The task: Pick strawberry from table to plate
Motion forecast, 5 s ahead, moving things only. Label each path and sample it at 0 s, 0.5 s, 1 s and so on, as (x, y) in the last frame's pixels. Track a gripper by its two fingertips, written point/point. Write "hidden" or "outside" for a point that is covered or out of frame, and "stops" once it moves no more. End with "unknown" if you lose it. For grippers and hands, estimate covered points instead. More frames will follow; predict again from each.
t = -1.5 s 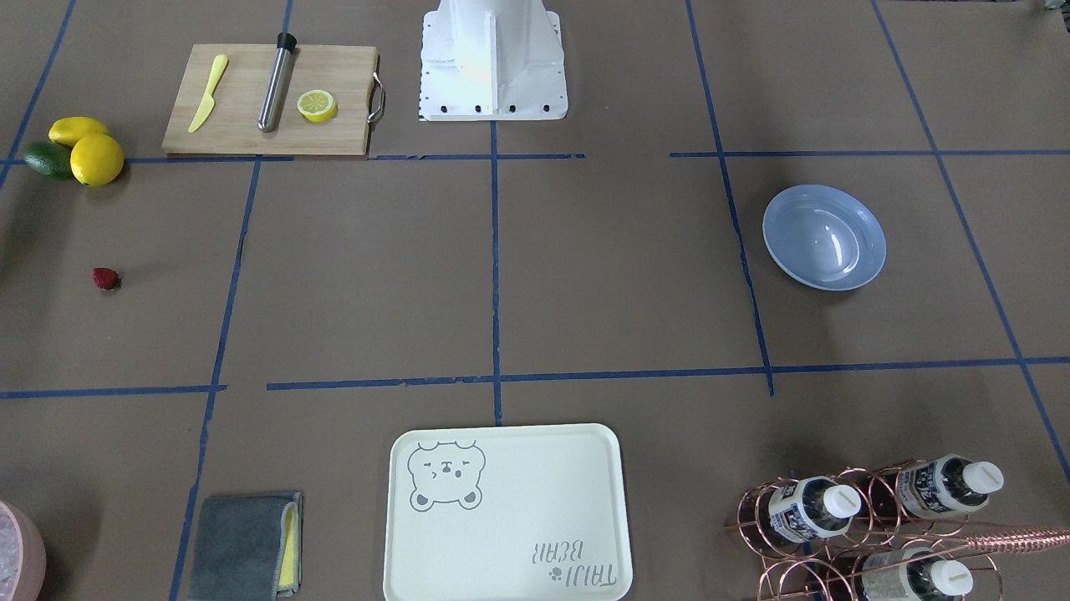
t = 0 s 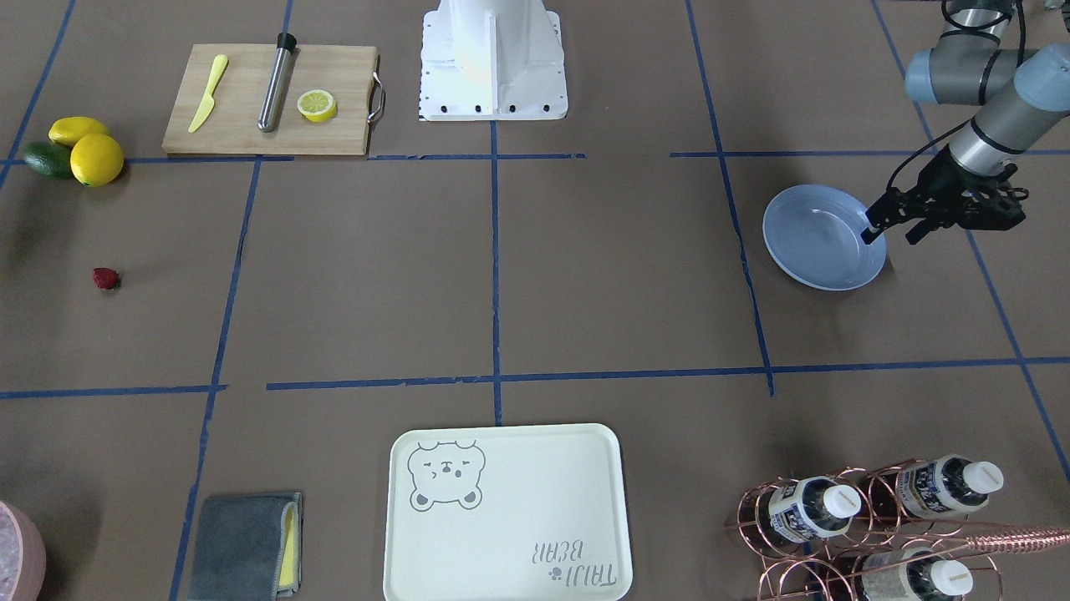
light blue plate: (824, 237) (824, 236) (821, 227) (818, 219) (793, 261) (698, 276) (568, 268) (511, 263) (500, 259) stops
robot's left gripper: (909, 241)/(866, 240) (886, 243)/(855, 242) (880, 240)/(868, 240) (873, 218)/(870, 218) (857, 255)/(854, 255) (744, 281)/(741, 281) (600, 253)/(597, 253) (557, 232)/(554, 233) (576, 227)/(539, 234) (623, 229)/(571, 237) (668, 247)/(613, 254)
robot's right gripper: outside outside outside outside outside outside (21, 271)/outside (30, 270)/outside (45, 270)/outside (81, 270)/(14, 273) (113, 269)/(46, 273)

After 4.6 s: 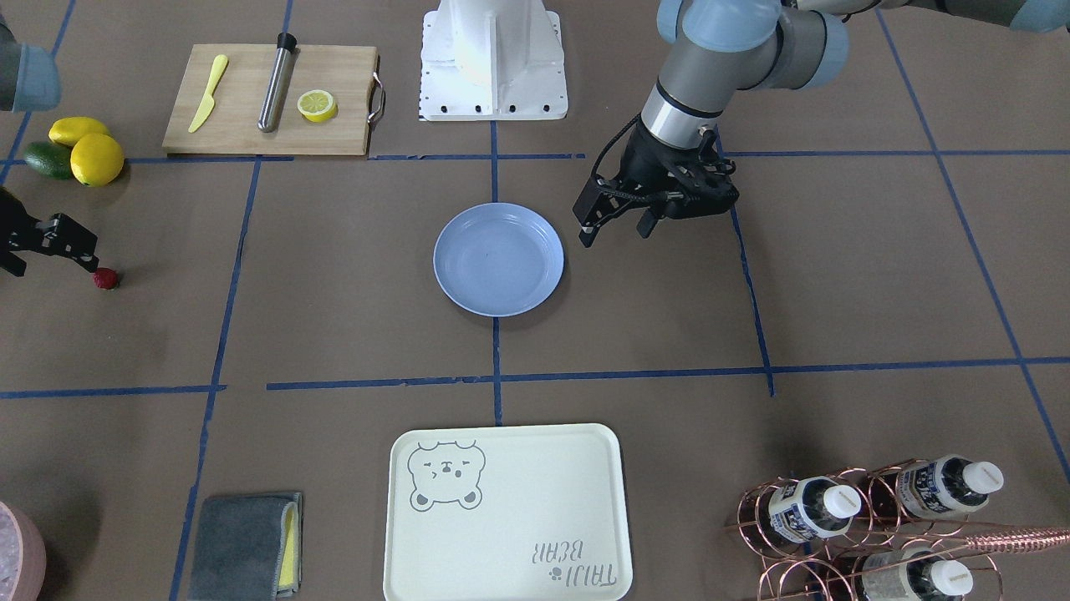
red strawberry: (105, 279) (105, 279) (105, 279) (105, 279) (109, 279) (121, 279) (158, 283) (276, 270) (373, 261) (455, 261) (482, 263)
robot's left gripper: (639, 234)/(586, 241) (671, 249)/(616, 256) (674, 250)/(618, 258) (674, 251)/(619, 258) (674, 251)/(619, 259) (677, 252)/(621, 260) (738, 275)/(675, 281) (859, 296)/(788, 296) (988, 298)/(909, 293) (1068, 295)/(984, 287) outside/(1006, 285)
robot's right gripper: (93, 269)/(26, 273) (118, 268)/(53, 272) (138, 271)/(77, 274) (137, 276)/(79, 278) (127, 280)/(96, 281) (120, 281)/(102, 282) (163, 284)/(144, 286) (284, 270)/(265, 272) (402, 250)/(383, 252) (475, 262)/(458, 264) (501, 260)/(484, 261)

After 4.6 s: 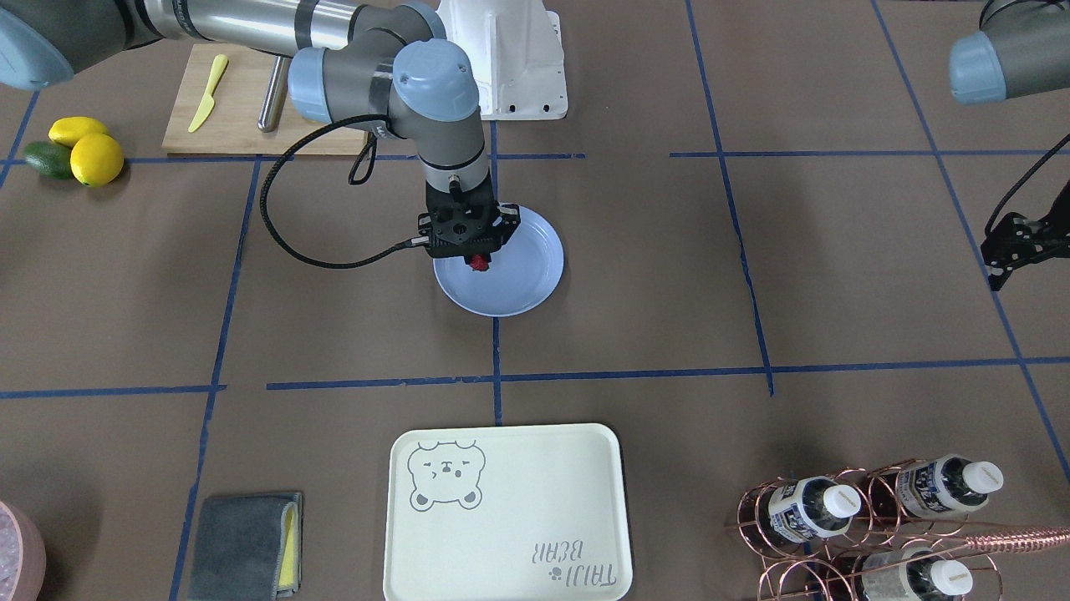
robot's left gripper: outside/(995, 286) outside/(1008, 285) outside/(1011, 285) outside/(1011, 285) (1065, 291)/(987, 280) outside/(1010, 271) outside outside outside stops
robot's right gripper: (486, 261)/(469, 263) (503, 261)/(487, 262) (511, 268)/(492, 270) (531, 256)/(477, 261) (456, 238)/(389, 240) (244, 239)/(164, 251) outside outside outside outside outside

